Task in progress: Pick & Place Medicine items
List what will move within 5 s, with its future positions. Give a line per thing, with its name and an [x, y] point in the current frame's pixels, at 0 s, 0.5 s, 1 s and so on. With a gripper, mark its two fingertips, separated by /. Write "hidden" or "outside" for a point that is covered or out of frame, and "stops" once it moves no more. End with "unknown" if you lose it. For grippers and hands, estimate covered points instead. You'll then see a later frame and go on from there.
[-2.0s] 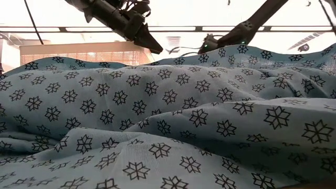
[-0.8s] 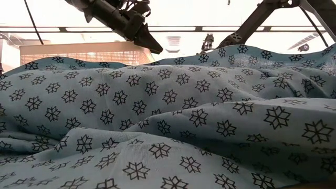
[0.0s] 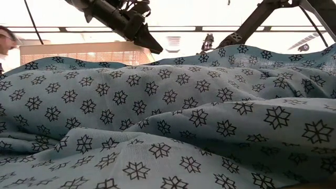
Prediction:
robot's left gripper: [160, 54]/[162, 52] [160, 54]/[162, 52] [160, 54]/[162, 52] [160, 54]/[162, 52] [160, 54]/[162, 52] [160, 54]/[162, 52] [161, 54]/[162, 52] [160, 54]/[162, 52] [161, 53]/[163, 51] [151, 28]/[154, 24] [110, 18]/[116, 9]
robot's right gripper: [193, 109]/[197, 113] [193, 108]/[196, 112] [191, 94]/[194, 98] [187, 68]/[189, 74] [204, 39]/[203, 47] [221, 39]/[219, 47] stops

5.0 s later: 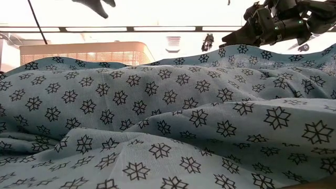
orange medicine bottle with white cap: hidden hidden hidden hidden hidden hidden hidden hidden hidden [141, 43] [156, 44]
robot's left gripper: [110, 18]/[116, 9] [63, 52]/[73, 48] [47, 83]/[58, 88] [46, 102]/[52, 108] [40, 118]/[44, 125] [41, 121]/[45, 125] [48, 123]/[50, 125] [60, 110]/[63, 109] [110, 41]/[112, 38] [148, 33]/[150, 30] [167, 35]/[167, 33]

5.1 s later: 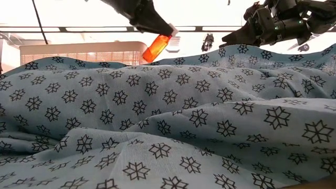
orange medicine bottle with white cap: [160, 44] [180, 53] [189, 45] [198, 37] [203, 27] [206, 19] [206, 18] [204, 15] [203, 12] [204, 19] [202, 19]
robot's left gripper: [172, 34]/[172, 32] [190, 44]/[193, 42] [197, 42]/[201, 39] [205, 29]/[209, 25] [210, 13]/[214, 11] [214, 1]/outside [213, 2]/outside [207, 4]/[211, 3] [207, 1]/outside [206, 6]/[212, 4] [206, 7]/[211, 5]
robot's right gripper: [221, 40]/[218, 47] [221, 41]/[218, 48] [221, 42]/[219, 49] [221, 42]/[219, 49] [221, 42]/[219, 49] [221, 41]/[219, 49] [219, 39]/[218, 47] [223, 16]/[217, 22] [217, 19]/[216, 25] [216, 27]/[217, 30] [210, 25]/[212, 28]

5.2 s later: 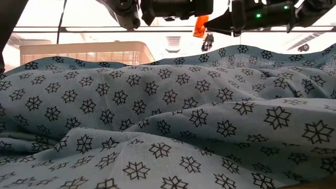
orange medicine bottle with white cap: [202, 19] [204, 20] [208, 20] [209, 21] [209, 23] [210, 24] [211, 25] [212, 30] [213, 36] [213, 39] [212, 36]
robot's left gripper: [205, 7]/[211, 5] [206, 7]/[212, 5] [212, 6]/[217, 4] [212, 7]/[217, 6] [212, 8]/[218, 7] [211, 10]/[220, 7] [209, 11]/[223, 6] outside [152, 16]/[158, 13] [127, 21]/[130, 14] [124, 19]/[124, 11]
robot's right gripper: [205, 25]/[207, 28] [200, 25]/[204, 27] [200, 30]/[204, 31] [201, 30]/[204, 31] [201, 31]/[204, 32] [201, 32]/[204, 33] [201, 32]/[204, 33] [203, 39]/[207, 39] [205, 45]/[209, 46] [206, 47]/[211, 47] [204, 44]/[207, 45]

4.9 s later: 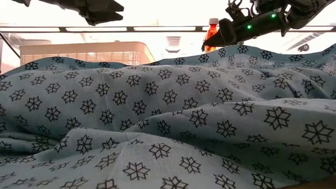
orange medicine bottle with white cap: [212, 36] [212, 36] [211, 37] [211, 38] [207, 42] hidden hidden hidden hidden hidden hidden
robot's left gripper: [124, 18]/[124, 9] [124, 19]/[124, 11] [124, 19]/[124, 11] [124, 19]/[124, 11] [124, 20]/[124, 12] [124, 20]/[124, 12] [123, 25]/[122, 18] [120, 33]/[118, 28] stops
robot's right gripper: [204, 44]/[207, 45] [204, 44]/[207, 45] [203, 44]/[206, 45] [204, 47]/[207, 49] [200, 61]/[204, 63] [191, 84]/[195, 85] [197, 97]/[201, 97] [198, 107]/[202, 106] [199, 111]/[203, 111] [197, 109]/[202, 108] [189, 71]/[192, 75]

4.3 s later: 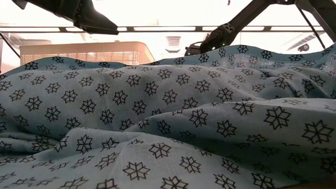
robot's right gripper: [197, 110]/[202, 109] [193, 91]/[197, 92] [185, 49]/[187, 56] [216, 34]/[217, 43] [243, 35]/[239, 44] [244, 30]/[238, 41] [234, 65]/[225, 57] [212, 79]/[201, 65] [212, 103]/[197, 85] [216, 106]/[200, 86] [203, 115]/[189, 93]

